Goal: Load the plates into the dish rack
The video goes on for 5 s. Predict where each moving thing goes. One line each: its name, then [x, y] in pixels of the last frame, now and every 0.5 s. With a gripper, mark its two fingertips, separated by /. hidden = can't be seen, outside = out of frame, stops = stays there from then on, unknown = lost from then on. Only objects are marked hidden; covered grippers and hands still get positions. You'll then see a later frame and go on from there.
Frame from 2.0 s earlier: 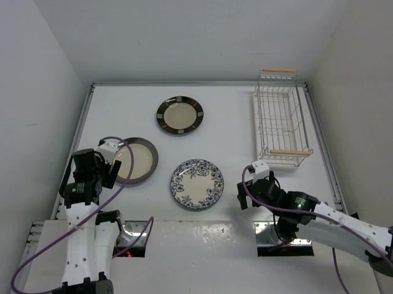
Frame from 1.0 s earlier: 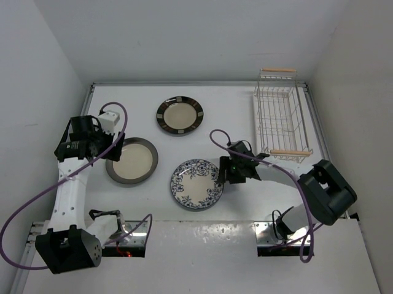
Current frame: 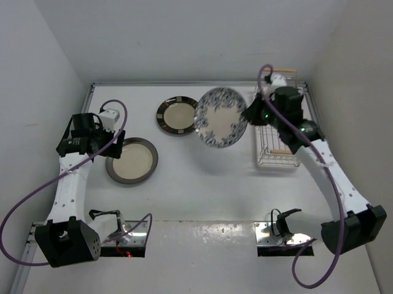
blue floral plate: [221, 117] [295, 100] [296, 123] [295, 127] stops
cream plate with grey rim: [131, 160] [131, 160] [131, 160] [131, 160] [131, 160] [131, 160] [144, 167] [159, 166] [161, 167] [203, 123] [278, 94]
robot's left gripper: [102, 145]/[122, 151] [107, 143]/[126, 149] [110, 144]/[128, 150] [110, 144]/[129, 150] [109, 141]/[128, 148] [97, 159]/[115, 161] [127, 162]/[127, 162] [149, 147]/[149, 148] [155, 147]/[155, 147] [132, 120]/[147, 130] [114, 127]/[131, 133]
robot's right gripper: [244, 113]/[245, 113] [317, 95]/[318, 95] [313, 112]/[314, 112] [309, 111]/[311, 110] [298, 122]/[318, 119] [301, 106]/[329, 104] [288, 111]/[317, 109] [199, 161]/[213, 151] [179, 158]/[181, 157] [211, 127]/[212, 126] [302, 80]/[304, 80]

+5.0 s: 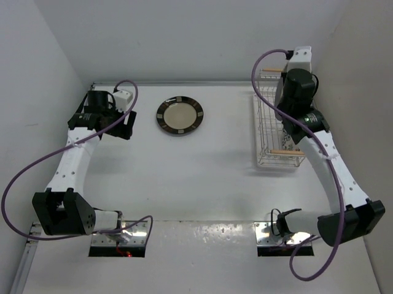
cream plate with grey rim: [285, 93] [284, 125] stops
cream plate with dark striped rim: [180, 115] [180, 115] [180, 115] [180, 115] [182, 116] [192, 123] [206, 146] [208, 149] [216, 161] [205, 158] [197, 158]
robot's left gripper: [114, 127]/[131, 133] [113, 129]/[130, 134] [113, 129]/[130, 134] [136, 121]/[151, 126] [153, 120]/[167, 121] [173, 115]/[173, 115] [192, 136]/[192, 136] [183, 147]/[190, 150] [199, 153]/[199, 153] [194, 137]/[194, 137] [187, 136]/[188, 139]
robot's right gripper: [302, 80]/[304, 80] [298, 113]/[299, 113] [288, 117]/[296, 115] [280, 104]/[305, 98] [280, 106]/[307, 103] [273, 114]/[299, 111] [213, 150]/[228, 143] [215, 151]/[232, 147] [223, 157]/[240, 154] [218, 156]/[233, 152] [208, 159]/[209, 158]

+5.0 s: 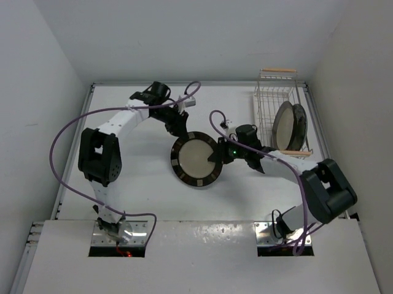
cream plate with dark striped rim: [196, 159] [231, 88] [281, 89] [275, 117] [275, 123] [274, 123] [273, 119] [270, 124] stops
robot's left gripper: [185, 133]/[188, 136] [138, 104]/[153, 108] [135, 114]/[150, 117] [135, 115]/[150, 118] stops
robot's right gripper: [209, 158]/[211, 157] [243, 97]/[245, 97] [295, 94]/[298, 94] [288, 119]/[290, 119] [283, 129]/[286, 129] [282, 130]/[285, 130] [283, 122]/[285, 122] [275, 131]/[277, 131] [274, 128]/[282, 129] [271, 123]/[288, 125] [264, 108]/[291, 108]

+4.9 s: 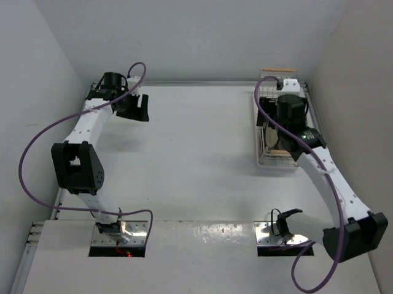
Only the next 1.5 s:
robot's left gripper: [134, 116]/[148, 119] [117, 126]/[133, 129] [107, 149]/[125, 153] [106, 150]/[124, 154]
robot's right gripper: [263, 113]/[289, 114] [262, 153]/[286, 153] [255, 182]/[276, 187] [253, 184]/[273, 190]

